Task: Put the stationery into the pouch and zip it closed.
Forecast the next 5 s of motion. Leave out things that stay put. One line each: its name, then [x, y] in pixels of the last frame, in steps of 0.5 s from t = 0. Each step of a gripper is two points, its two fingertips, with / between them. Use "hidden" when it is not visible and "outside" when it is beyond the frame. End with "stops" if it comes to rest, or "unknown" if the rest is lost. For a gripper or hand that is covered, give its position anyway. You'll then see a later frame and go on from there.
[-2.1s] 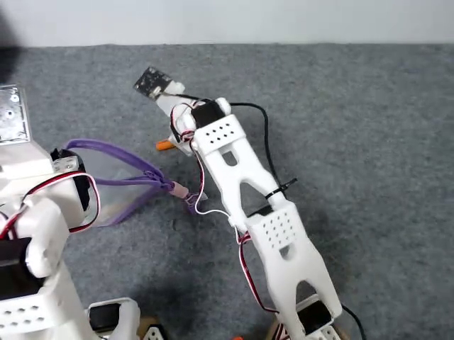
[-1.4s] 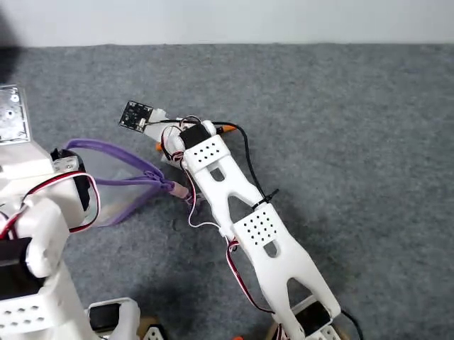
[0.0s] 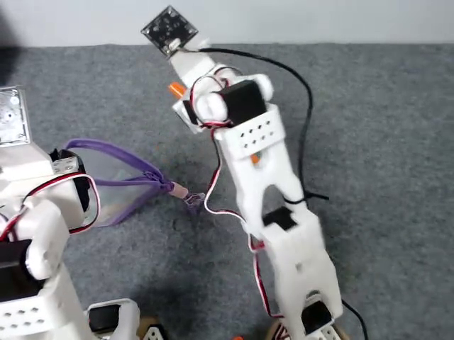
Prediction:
orange and black marker: [214, 123] [194, 123] [173, 122] [134, 110] [114, 122] [123, 161] [125, 190] [122, 194] hidden hidden hidden
right gripper: [184, 105]/[192, 100] [172, 93]/[182, 92] [159, 81]/[173, 83] [125, 68]/[140, 70] [105, 90]/[121, 89] [115, 139]/[132, 137] [115, 174]/[135, 167] [126, 183]/[148, 169] [176, 197]/[193, 174] [162, 206]/[175, 184] [167, 201]/[177, 191]

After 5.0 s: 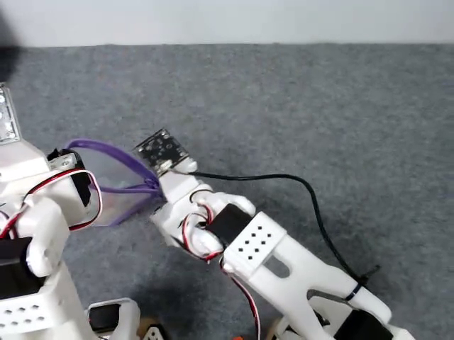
orange and black marker: hidden hidden hidden [141, 191] [144, 187] [146, 184] [148, 182] hidden hidden hidden hidden
mesh pouch with purple trim: [108, 183] [115, 182] [147, 189] [156, 187] [156, 180] [157, 173] [158, 167] [158, 160] [158, 153] [164, 146] [174, 139]
left gripper: [57, 149]/[64, 149] [70, 144]/[81, 144] [125, 132]/[165, 132] [121, 124]/[172, 128] [123, 151]/[176, 160] [124, 178]/[179, 192] [129, 192]/[178, 207] [137, 186]/[169, 195] [146, 180]/[160, 183] [144, 181]/[151, 182] [136, 187]/[143, 188]
right gripper: [167, 201]/[177, 191] [180, 198]/[188, 190] [179, 223]/[194, 209] [179, 220]/[194, 205] [179, 211]/[194, 194] [179, 202]/[194, 184] [181, 191]/[195, 173] [185, 176]/[199, 162] [189, 162]/[203, 151] [206, 137]/[220, 128] [232, 103]/[246, 96]

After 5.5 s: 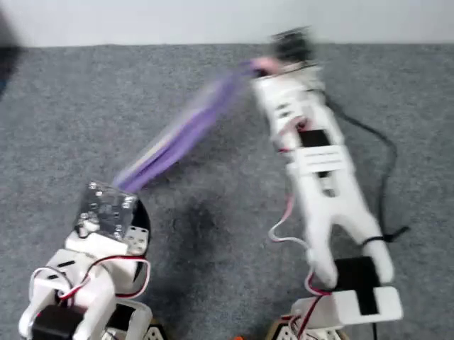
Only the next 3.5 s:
mesh pouch with purple trim: [184, 131] [212, 140] [241, 149] [246, 151] stops
left gripper: [128, 193]/[135, 195] [109, 196]/[129, 194] [90, 199]/[123, 192] [93, 204]/[110, 201] [110, 211]/[116, 210] [133, 216]/[139, 215] stops
right gripper: [258, 70]/[271, 64] [281, 112]/[297, 107] [305, 153]/[323, 151] [313, 183]/[327, 181] [309, 203]/[319, 202] [299, 225]/[306, 224] [298, 227]/[305, 227] [297, 246]/[304, 245]

